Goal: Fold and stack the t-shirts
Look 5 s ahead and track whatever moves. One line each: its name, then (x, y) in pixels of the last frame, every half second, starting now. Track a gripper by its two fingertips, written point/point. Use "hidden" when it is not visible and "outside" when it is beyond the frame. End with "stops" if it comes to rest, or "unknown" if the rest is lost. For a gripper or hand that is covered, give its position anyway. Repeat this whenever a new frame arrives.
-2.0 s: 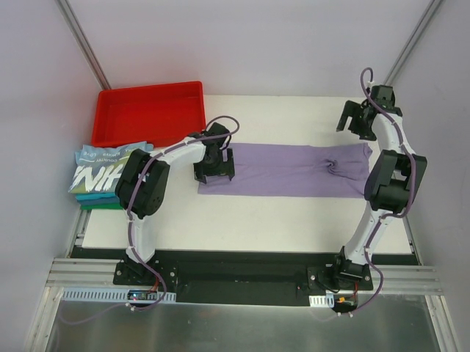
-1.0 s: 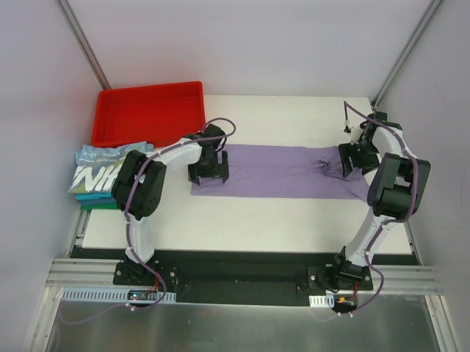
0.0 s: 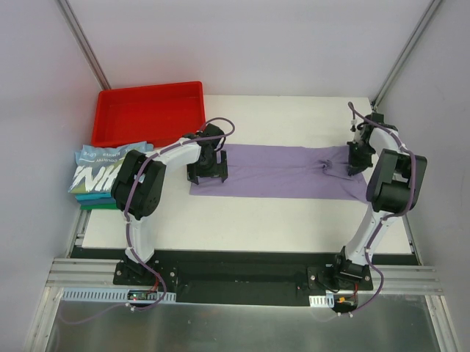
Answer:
robot's right gripper: (352, 174)/(352, 174) (353, 164)/(353, 164) (346, 156)/(366, 164) (316, 161)/(334, 170) (320, 151)/(339, 159) (326, 134)/(345, 144) (312, 155)/(328, 168) (318, 127)/(335, 139) (321, 122)/(338, 133) (319, 133)/(336, 146) (311, 117)/(329, 127)

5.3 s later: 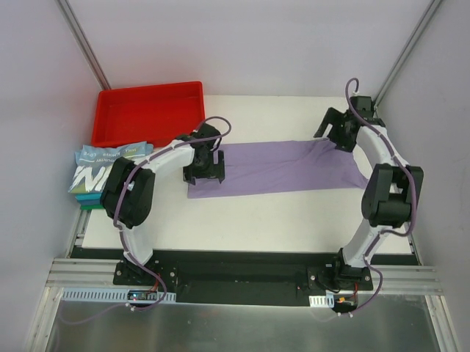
purple t-shirt: (277, 167) (276, 165) (269, 164) (264, 164) (264, 164) (264, 164) (264, 164) (264, 173) (266, 180) (267, 171) (268, 167)
robot's left gripper: (196, 182)/(221, 181) (209, 167)/(233, 168) (227, 204)/(251, 206) (245, 199)/(270, 205) (187, 200)/(212, 196) (196, 210)/(212, 208) (205, 210)/(206, 210) (196, 228)/(197, 228) (209, 204)/(209, 204) (231, 163)/(231, 163) (237, 159)/(237, 159)
robot's right gripper: (316, 137)/(336, 147) (315, 163)/(334, 175) (308, 131)/(323, 142) (284, 113)/(300, 121) (272, 172)/(292, 166) (246, 236)/(259, 221) (252, 234)/(257, 228) (251, 253)/(252, 253) (266, 234)/(266, 234) (284, 194)/(284, 194) (287, 187)/(287, 187)

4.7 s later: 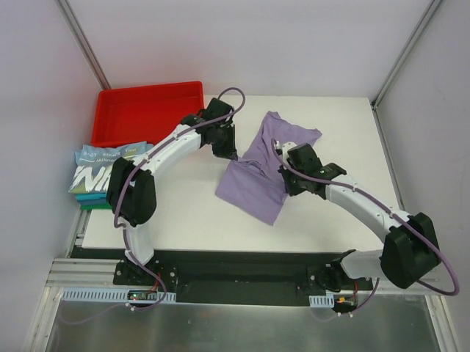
purple t-shirt: (268, 168) (268, 167) (268, 167) (268, 167) (268, 167) (264, 177) stops
robot's left gripper: (236, 158)/(236, 157) (236, 160)/(237, 159) (224, 155)/(247, 154) (211, 173)/(234, 170) (229, 193)/(250, 191) (231, 215)/(254, 215) (229, 177)/(250, 173) (246, 157)/(256, 155) (249, 160)/(256, 158) (251, 159)/(255, 158) (254, 158)/(257, 158)
robot's right gripper: (288, 188)/(288, 188) (286, 185)/(286, 185) (280, 173)/(302, 168) (253, 189)/(273, 184) (263, 179)/(283, 177) (280, 175)/(301, 176) (288, 187)/(308, 190) (288, 194)/(308, 197) (287, 198)/(307, 200) stops

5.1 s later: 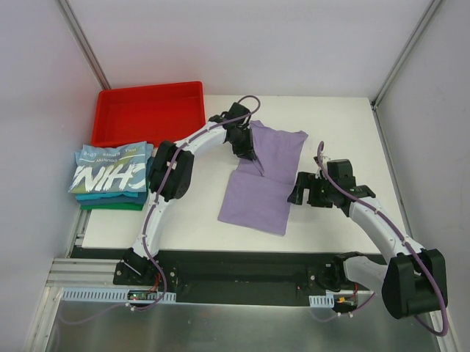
purple t-shirt: (264, 178) (264, 178) (264, 178) (260, 179) (258, 180) (257, 180) (257, 180) (257, 180) (257, 180) (259, 187) (255, 201)
robot's left gripper: (254, 159)/(256, 158) (249, 163)/(249, 163) (244, 166)/(244, 166) (238, 169)/(239, 169) (231, 169)/(238, 168) (198, 172)/(224, 167) (199, 226)/(220, 223) (216, 226)/(223, 224) (223, 225)/(224, 225) (216, 222)/(216, 222) (204, 215)/(205, 215)
robot's right gripper: (289, 200)/(309, 202) (289, 200)/(310, 202) (290, 201)/(311, 203) (292, 202)/(314, 205) (296, 201)/(318, 204) (303, 193)/(325, 199) (280, 226)/(298, 233) (278, 226)/(292, 234) (281, 232)/(284, 233) (279, 240)/(279, 240) (280, 248)/(280, 248)

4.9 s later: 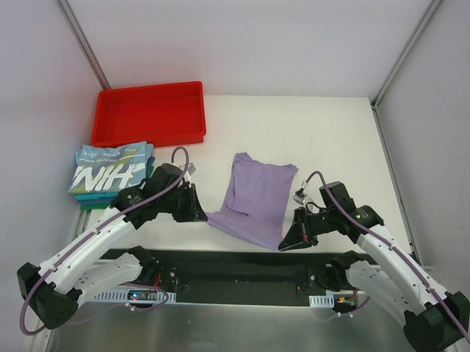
purple t-shirt: (256, 202) (255, 196) (255, 192) (255, 189) (256, 187) (259, 187) (261, 188) (262, 188) stops
robot's left gripper: (205, 217)/(206, 217) (211, 186)/(211, 186) (221, 163)/(221, 163) (228, 153)/(228, 152) (233, 150)/(233, 150) (225, 146)/(245, 145) (239, 142)/(261, 141) (244, 161)/(265, 160) (230, 172)/(252, 171) (224, 156)/(248, 155) (230, 176)/(250, 176)
robot's right gripper: (280, 249)/(280, 249) (282, 225)/(282, 225) (289, 202)/(289, 202) (290, 188)/(290, 188) (291, 181)/(291, 181) (297, 172)/(305, 181) (281, 163)/(295, 175) (278, 172)/(294, 185) (279, 169)/(296, 178) (303, 159)/(325, 166) (315, 179)/(339, 187)

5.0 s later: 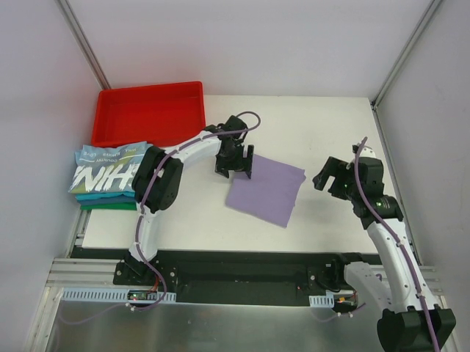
purple t-shirt: (265, 189) (244, 187) (223, 185) (197, 180) (163, 164) (136, 152) (127, 154) (117, 157) (111, 162) (107, 166) (107, 168)
robot's left gripper: (230, 176)/(250, 177) (238, 181)/(250, 182) (237, 180)/(238, 180) (173, 167)/(174, 168) (143, 142)/(144, 142) (129, 128)/(130, 128) (122, 127)/(124, 128) (96, 141)/(97, 142) (90, 150)/(92, 150) (63, 147)/(93, 146) (133, 130)/(160, 123)
robot's right gripper: (315, 179)/(339, 187) (317, 185)/(341, 192) (319, 185)/(343, 192) (319, 183)/(343, 190) (319, 184)/(343, 191) (321, 184)/(345, 192) (321, 185)/(345, 192) (323, 185)/(347, 193) (326, 189)/(351, 197) (330, 188)/(355, 196) (328, 184)/(353, 192)

